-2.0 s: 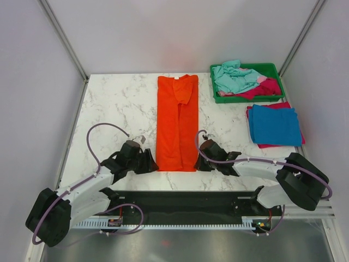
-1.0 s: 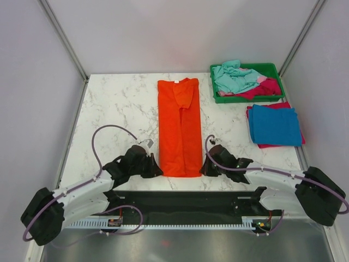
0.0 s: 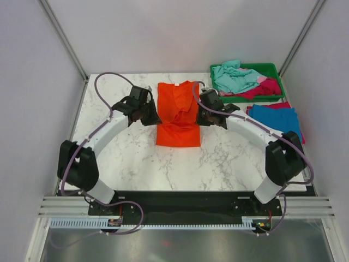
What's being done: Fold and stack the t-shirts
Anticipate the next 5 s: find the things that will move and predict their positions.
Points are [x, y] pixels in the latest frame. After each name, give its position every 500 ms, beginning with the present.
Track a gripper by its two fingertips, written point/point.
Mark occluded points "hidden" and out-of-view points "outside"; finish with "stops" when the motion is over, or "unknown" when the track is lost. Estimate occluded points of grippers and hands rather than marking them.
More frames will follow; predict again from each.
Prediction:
orange t-shirt: [178, 115] [178, 112] [179, 111] [178, 110] [178, 110] [178, 110] [178, 110] [178, 110] [178, 112] [177, 121] [177, 135]
robot's left gripper: [161, 122]/[161, 122] [163, 112]/[163, 112] [163, 111]/[164, 111] [148, 88]/[158, 84] [146, 131]/[157, 127] [147, 138]/[157, 133] [154, 138]/[161, 135] [152, 136]/[159, 132] [157, 134]/[158, 133] [165, 142]/[165, 142] [162, 154]/[162, 154]
robot's right gripper: [197, 122]/[197, 122] [196, 112]/[196, 112] [193, 110]/[198, 110] [196, 86]/[210, 89] [192, 136]/[204, 139] [195, 138]/[196, 139] [193, 138]/[194, 138] [193, 138]/[193, 138] [193, 138]/[193, 138] [199, 143]/[199, 143] [203, 151]/[203, 151]

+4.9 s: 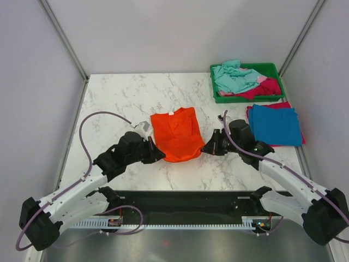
orange t-shirt: [177, 135] [178, 136] [176, 135] [173, 130] [170, 126] [170, 126] [169, 126] [170, 126] [170, 126] [169, 128] [171, 131]
robot's left gripper: [164, 154]/[164, 154] [161, 148]/[161, 148] [155, 133]/[155, 133] [156, 118]/[156, 118] [150, 117]/[159, 112] [142, 103]/[157, 97] [141, 127]/[156, 122] [146, 124]/[161, 120] [131, 135]/[147, 136] [120, 139]/[138, 140] [120, 139]/[138, 141]
robot's right gripper: [202, 150]/[202, 150] [204, 139]/[204, 139] [197, 126]/[197, 126] [194, 113]/[194, 113] [185, 110]/[198, 112] [177, 104]/[188, 105] [180, 137]/[184, 139] [179, 109]/[190, 111] [187, 118]/[200, 121] [181, 117]/[187, 118] [189, 124]/[189, 124]

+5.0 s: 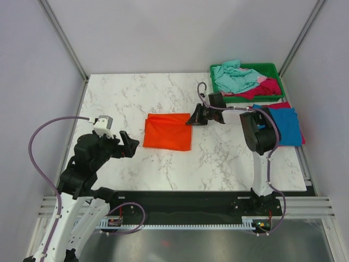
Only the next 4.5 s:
orange t-shirt: [168, 132] [215, 127] [245, 130] [259, 120] [264, 117] [269, 122] [273, 123] [277, 126] stops
robot's right gripper: [188, 124]/[188, 124] [224, 114]/[224, 114] [253, 113]/[253, 113] [266, 104]/[266, 104] [272, 100]/[272, 100] [289, 106]/[289, 106] [295, 106]/[295, 106] [290, 112]/[302, 113] [301, 89]/[323, 96] [244, 92]/[260, 97]

